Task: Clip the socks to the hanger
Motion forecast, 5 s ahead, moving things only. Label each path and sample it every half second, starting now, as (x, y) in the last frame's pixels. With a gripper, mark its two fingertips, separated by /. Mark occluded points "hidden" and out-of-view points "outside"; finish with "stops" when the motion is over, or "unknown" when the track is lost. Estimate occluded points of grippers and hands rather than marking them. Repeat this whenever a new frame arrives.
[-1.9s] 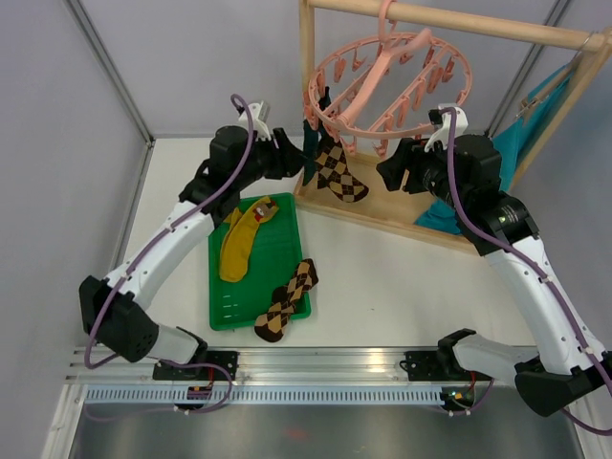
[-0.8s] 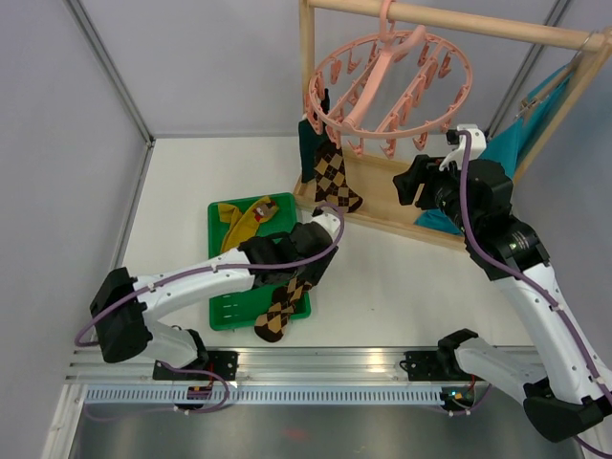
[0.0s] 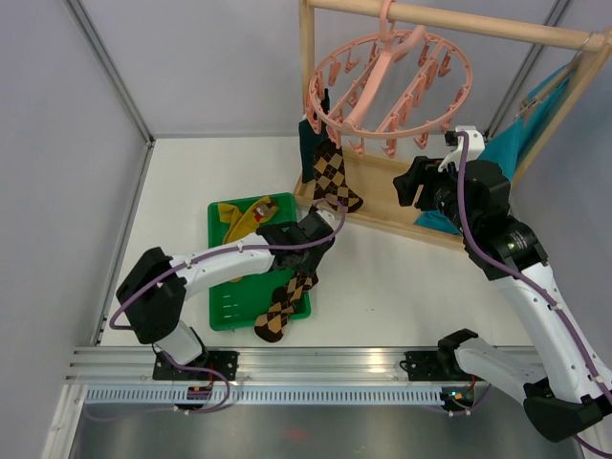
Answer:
brown argyle sock: (286, 301) (287, 300) (287, 298) (284, 293) (287, 281) (329, 213) (350, 194) (360, 197) (360, 203) stops
robot's left gripper: (293, 258)/(309, 267) (298, 262)/(307, 266) (300, 262)/(304, 264) (293, 259)/(293, 259) (297, 250)/(297, 250) (325, 186)/(325, 186) (357, 186)/(357, 186) stops
robot's right gripper: (396, 179)/(423, 178) (396, 181)/(422, 179) (397, 181)/(422, 179) (397, 181)/(422, 179) (396, 179)/(421, 177) (412, 137)/(442, 136) (402, 147)/(427, 143) (390, 159)/(414, 150) (385, 153)/(410, 143) (376, 153)/(401, 142) (373, 152)/(398, 141)

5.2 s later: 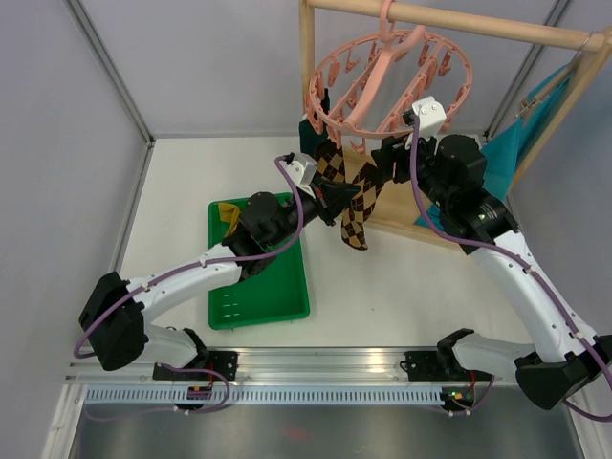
brown argyle sock: (361, 204) (361, 204) (354, 202) (357, 203) (367, 205) (369, 204) (368, 204) (358, 202) (345, 197) (354, 194) (365, 196)
robot's left gripper: (360, 185)/(360, 185) (359, 185)/(359, 185) (349, 183)/(349, 183) (363, 193)/(363, 193) (365, 187)/(365, 187) (359, 194)/(359, 194) (375, 195)/(375, 195) (355, 195)/(355, 195) (346, 178)/(346, 178) (359, 178)/(359, 178) (364, 176)/(364, 176)
robot's right gripper: (373, 152)/(397, 141) (376, 148)/(388, 143) (377, 144)/(387, 140) (373, 144)/(382, 141) (374, 141)/(382, 137) (370, 142)/(378, 139) (374, 138)/(382, 136) (377, 138)/(386, 137) stops

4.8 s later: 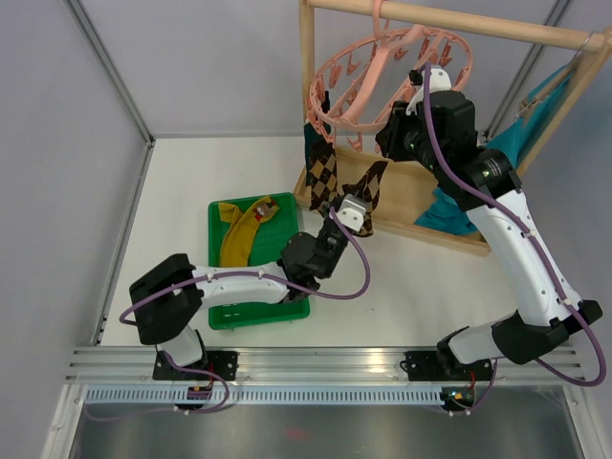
brown argyle sock: (365, 197) (365, 195) (368, 192) (367, 192) (366, 192) (366, 191) (365, 189) (361, 187) (356, 185) (358, 194) (349, 198)
robot's left gripper: (365, 180)/(365, 180) (361, 174)/(361, 174) (368, 174)/(368, 174) (367, 171)/(367, 171) (369, 171)/(369, 171) (368, 170)/(368, 170) (366, 165)/(366, 165) (366, 163)/(366, 163) (356, 163)/(356, 163) (357, 167)/(357, 167) (349, 181)/(349, 181)
robot's right gripper: (380, 136)/(388, 136) (380, 136)/(388, 135) (379, 136)/(388, 136) (379, 136)/(388, 136) (379, 136)/(387, 136) (379, 136)/(387, 136) (379, 137)/(387, 136) (377, 136)/(385, 136) (377, 135)/(385, 135) (372, 134)/(380, 133) (366, 135)/(374, 133)

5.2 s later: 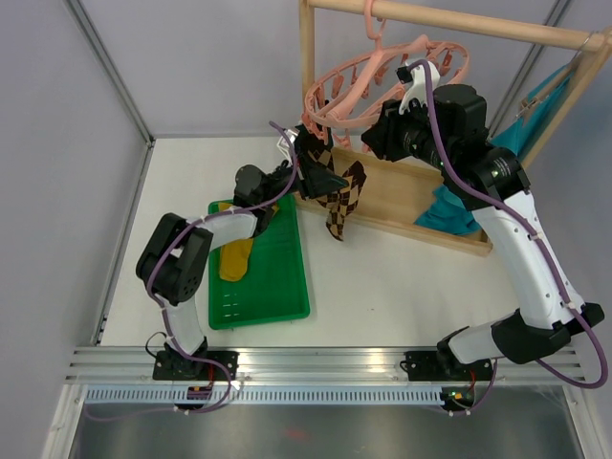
brown argyle sock: (344, 198) (355, 196) (301, 215) (292, 243) (287, 261) (288, 265) (288, 267) (288, 267) (288, 266) (289, 263) (292, 259)
robot's left gripper: (349, 182)/(349, 182) (347, 175)/(347, 175) (292, 191)/(292, 191) (292, 232)/(292, 232) (296, 251)/(300, 252) (288, 240)/(300, 243) (304, 249)/(320, 261) (302, 259)/(312, 276) (301, 256)/(308, 272) (306, 253)/(312, 266) (311, 258)/(311, 259)

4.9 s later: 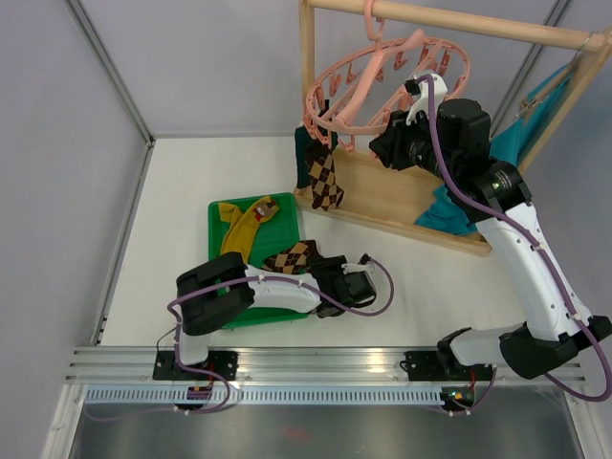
brown argyle sock: (291, 261) (299, 251) (305, 246) (319, 238) (337, 220) (341, 205) (342, 202) stops
robot's left gripper: (310, 258)/(311, 261) (317, 243)/(317, 243) (318, 221)/(318, 221) (328, 215)/(328, 215) (348, 193)/(348, 193) (347, 174)/(347, 174) (349, 174)/(349, 174) (352, 175)/(352, 175) (353, 171)/(353, 171) stops

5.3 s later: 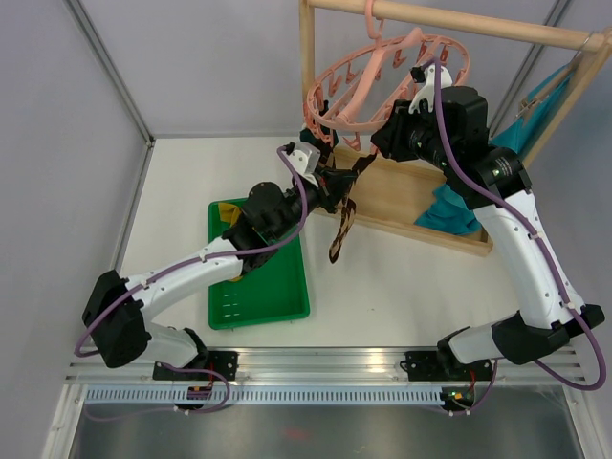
brown argyle sock: (346, 202) (348, 200) (349, 200) (349, 207) (348, 202) (345, 202) (345, 206) (348, 203) (355, 201) stops

